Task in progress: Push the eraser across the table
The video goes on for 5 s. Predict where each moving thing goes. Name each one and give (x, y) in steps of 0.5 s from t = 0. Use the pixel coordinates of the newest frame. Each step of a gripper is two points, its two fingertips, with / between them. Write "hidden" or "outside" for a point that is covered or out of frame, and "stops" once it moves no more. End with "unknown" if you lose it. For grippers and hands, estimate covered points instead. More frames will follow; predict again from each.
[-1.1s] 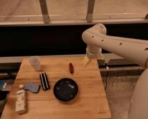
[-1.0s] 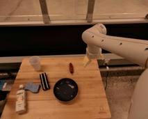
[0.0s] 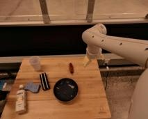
robot's right gripper: (85, 67)/(100, 59) (86, 66)/(99, 60) (90, 64)/(94, 62) (86, 62)/(87, 62) (69, 60)/(70, 60) (69, 61)/(70, 60) (64, 63)/(65, 62) (47, 68)/(48, 67) (42, 72)/(42, 71) (39, 74)/(40, 74) (35, 80)/(36, 79)

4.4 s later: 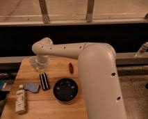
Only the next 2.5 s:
black and white striped eraser: (45, 81) (45, 81) (45, 81) (46, 81) (51, 81) (59, 82)
black bowl: (66, 90) (66, 90) (66, 90) (66, 90) (66, 90) (68, 92)
robot's right gripper: (40, 73)/(41, 73) (36, 80)/(36, 79) (35, 82)/(36, 81) (37, 82)/(38, 82) (45, 80)/(46, 80) (55, 79)/(56, 79)

